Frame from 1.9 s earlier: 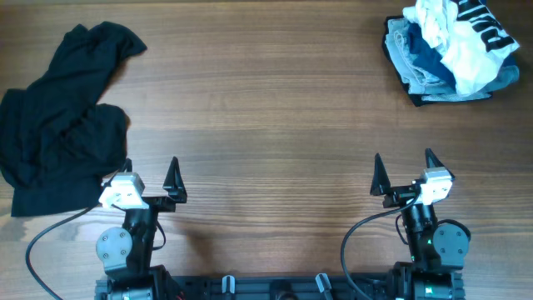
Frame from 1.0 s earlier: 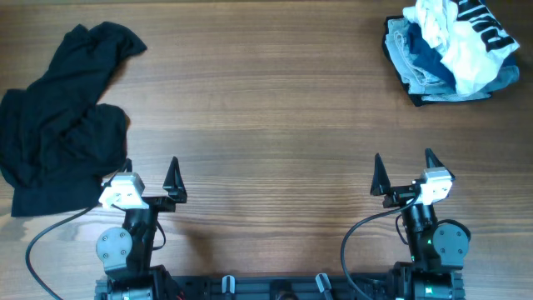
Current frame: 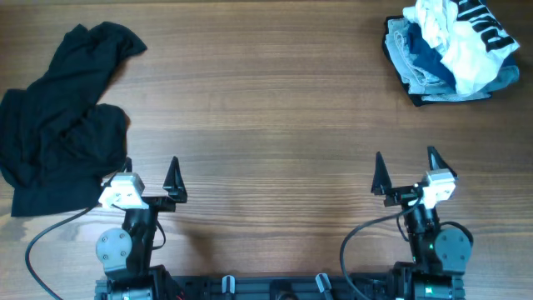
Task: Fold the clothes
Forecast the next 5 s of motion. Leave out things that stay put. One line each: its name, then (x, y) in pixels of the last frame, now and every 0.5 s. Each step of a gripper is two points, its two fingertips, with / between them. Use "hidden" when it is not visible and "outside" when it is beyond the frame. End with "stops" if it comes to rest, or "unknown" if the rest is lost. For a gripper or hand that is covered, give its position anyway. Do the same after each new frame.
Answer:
black shirt: (65, 123) (65, 123) (65, 123) (65, 123) (65, 123) (65, 123) (66, 117) (175, 96) (231, 91) (253, 90) (253, 90)
robot's left gripper: (131, 158)/(174, 158) (137, 159)/(178, 159) (130, 140)/(170, 130) (122, 114)/(159, 101) (94, 139)/(127, 120) (106, 137)/(121, 128) (121, 136)/(121, 136) (232, 42)/(233, 42) (281, 27)/(318, 34) (168, 63)/(204, 49) (112, 84)/(144, 60)
robot's right gripper: (380, 153)/(428, 145) (381, 144)/(433, 127) (364, 97)/(404, 79) (350, 89)/(381, 86) (351, 90)/(381, 91) (355, 92)/(382, 93) (356, 92)/(383, 94) (372, 85)/(396, 94) (399, 78)/(419, 91) (336, 105)/(362, 106) (289, 137)/(315, 127)

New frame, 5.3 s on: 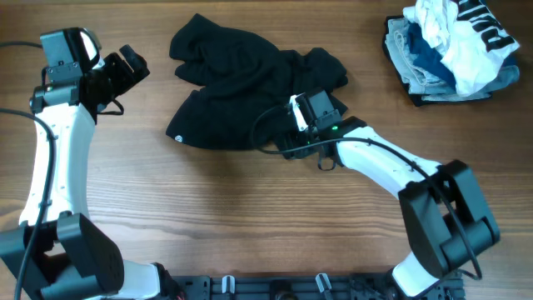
black shirt: (253, 90) (253, 90) (267, 90) (281, 90) (290, 90) (290, 90) (289, 94) (258, 109) (235, 114) (238, 110) (244, 105)
robot's left gripper: (112, 86)/(144, 62) (120, 95)/(150, 71) (120, 97)/(151, 73) (149, 89)/(180, 70) (185, 76)/(216, 71) (170, 74)/(199, 67) (189, 79)/(189, 79) (126, 63)/(127, 63) stops
robot's right gripper: (288, 143)/(311, 133) (279, 152)/(294, 144) (332, 138)/(332, 138) (358, 105)/(372, 108) (355, 87)/(383, 92) (358, 88)/(382, 92) (360, 89)/(380, 92) (349, 92)/(366, 94) (301, 118)/(320, 115) (276, 137)/(296, 132) (290, 124)/(290, 124)

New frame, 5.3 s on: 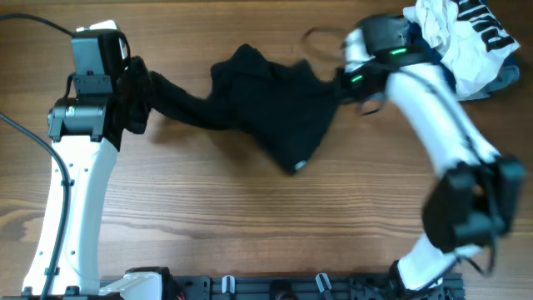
black shirt: (247, 102) (266, 104) (276, 108) (286, 97) (258, 97) (256, 97) (256, 97) (256, 97) (256, 97) (256, 97) (252, 110)
robot's left gripper: (128, 72)/(128, 71) (129, 91)/(130, 91) (123, 95)/(123, 95) (131, 102)/(131, 101) (134, 98)/(134, 98) (137, 94)/(137, 94) (138, 91)/(138, 91) (138, 91)/(138, 91) (138, 91)/(138, 91) (138, 91)/(138, 91) (132, 95)/(132, 95)
robot's right gripper: (340, 91)/(340, 91) (371, 76)/(371, 76) (386, 62)/(387, 62) (387, 38)/(387, 38) (318, 43)/(350, 52) (314, 100)/(337, 103) (313, 104)/(333, 107) (318, 94)/(338, 95) (316, 96)/(334, 96) (322, 100)/(322, 100) (345, 83)/(346, 83)

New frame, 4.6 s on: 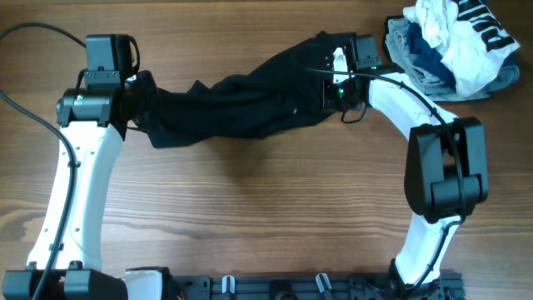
black shirt: (256, 97) (250, 113) (263, 131) (275, 131) (267, 124) (263, 120) stops
robot's left gripper: (138, 91)/(138, 91) (129, 94)/(129, 94) (116, 112)/(116, 112) (141, 94)/(141, 94) (145, 68)/(145, 68) (129, 60)/(130, 59) (128, 66)/(129, 66) (130, 72)/(130, 72) (131, 75)/(131, 75) (135, 78)/(135, 78) (135, 78)/(135, 78)
robot's right gripper: (322, 102)/(322, 102) (349, 86)/(350, 86) (385, 70)/(385, 70) (336, 26)/(336, 26) (325, 50)/(360, 56) (322, 124)/(354, 130) (328, 155)/(342, 158) (333, 98)/(334, 98) (338, 87)/(364, 89) (318, 153)/(337, 155) (324, 169)/(342, 172)

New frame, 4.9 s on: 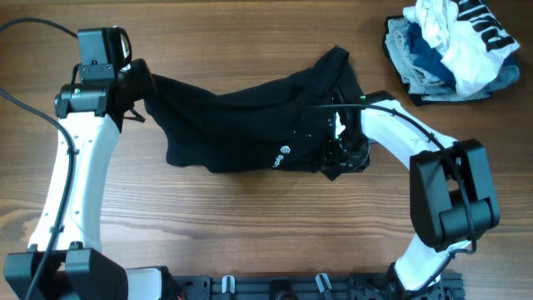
black shirt: (261, 123) (257, 121) (253, 117) (250, 104) (252, 103) (252, 102) (252, 102) (252, 102) (252, 102) (258, 104) (267, 107)
robot's right gripper: (324, 169)/(342, 172) (325, 165)/(325, 165) (342, 110)/(342, 110) (344, 57)/(344, 57) (350, 21)/(350, 21) (337, 63)/(349, 64) (299, 114)/(316, 112) (297, 119)/(314, 118) (304, 115)/(305, 115) (361, 109)/(361, 109) (355, 104)/(356, 104)

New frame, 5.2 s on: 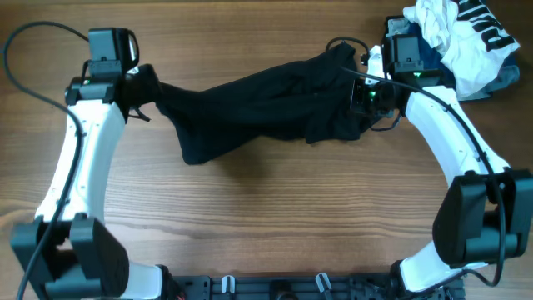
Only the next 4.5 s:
black shirt: (271, 108) (272, 106) (270, 107) (270, 107) (270, 106) (257, 87) (251, 89) (264, 147) (285, 155) (284, 131)
robot's left gripper: (144, 86)/(144, 86) (150, 90)/(150, 90) (151, 90)/(151, 90) (151, 90)/(151, 90) (151, 90)/(151, 90) (148, 86)/(148, 85) (79, 18)/(80, 18) (18, 69)/(19, 69) (81, 80)/(81, 80) (141, 53)/(141, 53)
robot's right gripper: (348, 103)/(348, 103) (331, 84)/(360, 88) (337, 111)/(368, 117) (348, 125)/(355, 126) (358, 119)/(358, 119) (370, 102)/(371, 102) (444, 38)/(445, 38) (520, 74)/(520, 74) (491, 83)/(491, 83) (385, 40)/(385, 40)

